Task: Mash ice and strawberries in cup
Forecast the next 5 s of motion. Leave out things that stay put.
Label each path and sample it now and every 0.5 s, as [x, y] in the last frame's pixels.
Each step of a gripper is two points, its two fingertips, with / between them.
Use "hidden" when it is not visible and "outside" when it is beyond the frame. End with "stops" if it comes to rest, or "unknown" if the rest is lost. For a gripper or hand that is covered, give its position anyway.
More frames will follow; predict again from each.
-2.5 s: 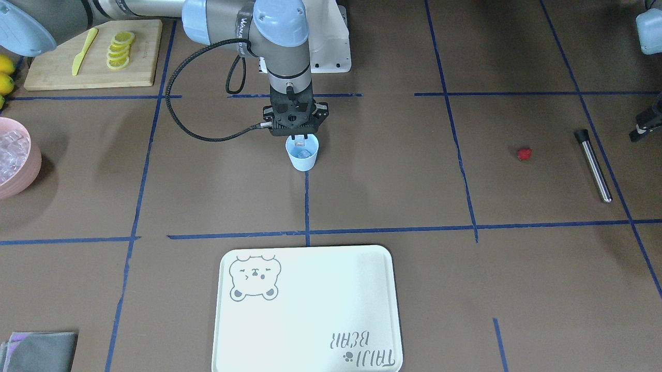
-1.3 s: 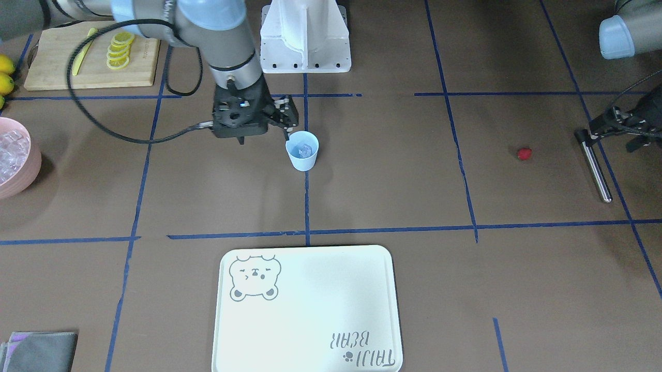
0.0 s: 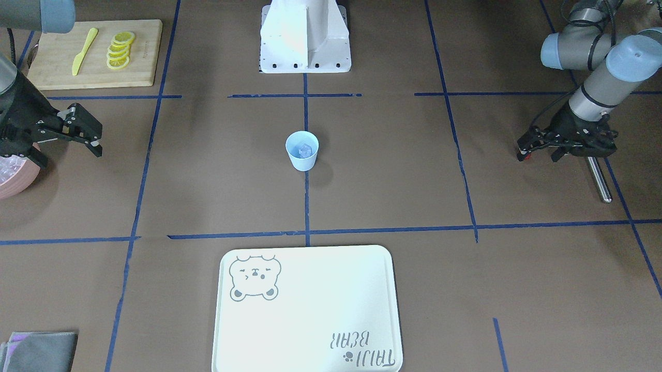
red strawberry: [524, 154] [524, 154] [524, 154] [524, 154] [524, 154] [524, 154] [512, 147] [476, 140] [398, 138] [320, 136] [303, 139]
robot's left gripper: [550, 160]/[519, 158] [541, 157]/[510, 155] [541, 154]/[511, 154] [537, 154]/[510, 154] [532, 155]/[511, 154] [527, 155]/[516, 154] [523, 152]/[513, 152] [493, 140]/[481, 140] [392, 125]/[380, 126] [317, 129]/[305, 130] [310, 134]/[297, 134]
robot's right gripper: [98, 155]/[47, 165] [96, 155]/[46, 165] [97, 155]/[46, 165] [97, 156]/[46, 165] [97, 155]/[46, 165] [97, 155]/[46, 165] [92, 156]/[41, 165] [80, 156]/[28, 164] [50, 147]/outside [41, 143]/outside [41, 142]/outside

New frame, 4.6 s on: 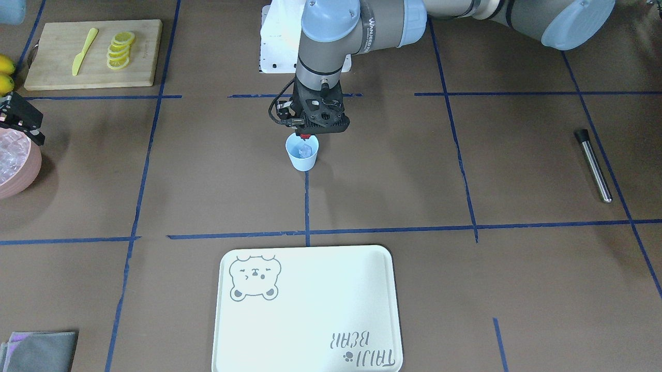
red strawberry: [304, 135] [303, 140] [301, 145] [301, 149] [302, 153] stops
robot's left gripper: [313, 131]/[301, 131] [309, 134]/[297, 135] [308, 139]/[295, 140] [322, 135]/[286, 136] [377, 137]/[338, 136] [483, 162]/[441, 157] [594, 186]/[549, 178] outside/[623, 180] outside/[632, 179] [654, 192]/[619, 195] [618, 183]/[587, 186]
robot's right gripper: [41, 143]/outside [41, 142]/outside [41, 142]/outside [39, 142]/outside outside outside outside stops

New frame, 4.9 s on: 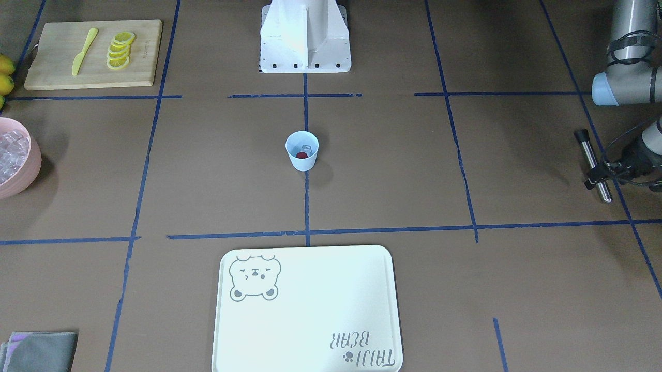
steel muddler with black tip: [594, 165] [594, 165] [594, 165] [594, 165] [594, 165] [594, 165] [594, 166] [598, 170] [601, 173] [577, 175] [538, 176]
robot's left gripper: [620, 186]/[589, 190] [618, 174]/[588, 177] [616, 175]/[586, 178] [614, 179]/[585, 181] [613, 183]/[585, 184] [611, 184]/[586, 185] [607, 185]/[589, 185] [603, 185]/[593, 186] [610, 188]/[599, 187] [612, 205]/[599, 202] [605, 225]/[588, 218]

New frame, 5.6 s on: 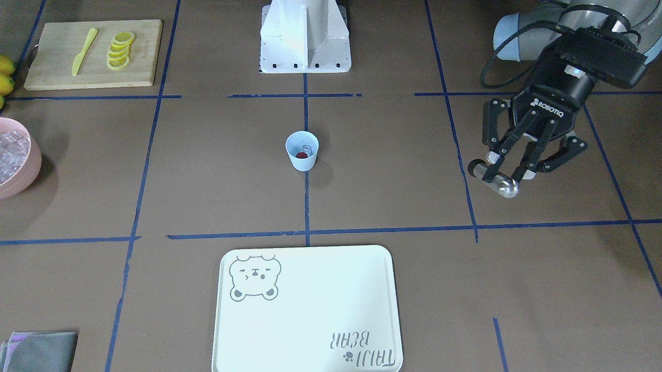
steel muddler with black tip: [492, 178] [429, 168] [366, 157] [336, 144] [318, 131] [316, 134] [314, 136] [312, 138] [310, 139] stops
robot's left gripper: [514, 201]/[495, 192] [425, 159]/[410, 147] [365, 161]/[353, 148] [336, 145]/[327, 131] [321, 137]/[313, 124] [314, 135]/[306, 122] [314, 137]/[306, 125] [315, 143]/[306, 132] [313, 146]/[305, 135] stops

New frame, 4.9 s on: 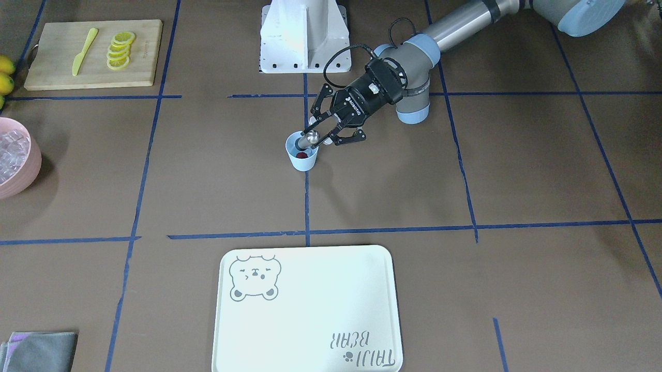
steel muddler with black tip: [307, 141] [308, 144] [308, 145] [307, 142] [305, 139] [303, 126] [357, 124] [436, 128] [496, 133] [536, 139] [575, 145]
robot's left gripper: [310, 146]/[301, 135] [311, 150]/[302, 139] [312, 153]/[304, 142] [311, 153]/[303, 142] [306, 148]/[298, 138] [304, 128]/[295, 116] [336, 98]/[324, 86] [419, 142]/[406, 135] [500, 153]/[488, 150] [549, 162]/[538, 162] [602, 174]/[590, 174]

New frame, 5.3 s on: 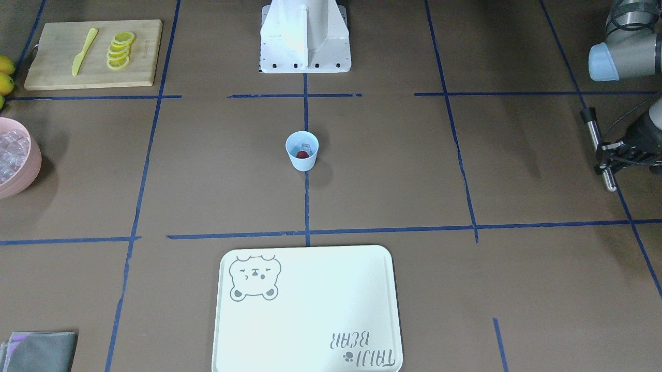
steel muddler with black tip: [599, 149] [604, 152] [608, 156] [598, 161] [593, 163] stops
robot's left gripper: [609, 171]/[597, 171] [612, 171]/[602, 171] [615, 177]/[604, 177] [610, 177]/[599, 177] [621, 174]/[593, 174] [623, 172]/[587, 171] [658, 157]/[617, 153] outside outside stops

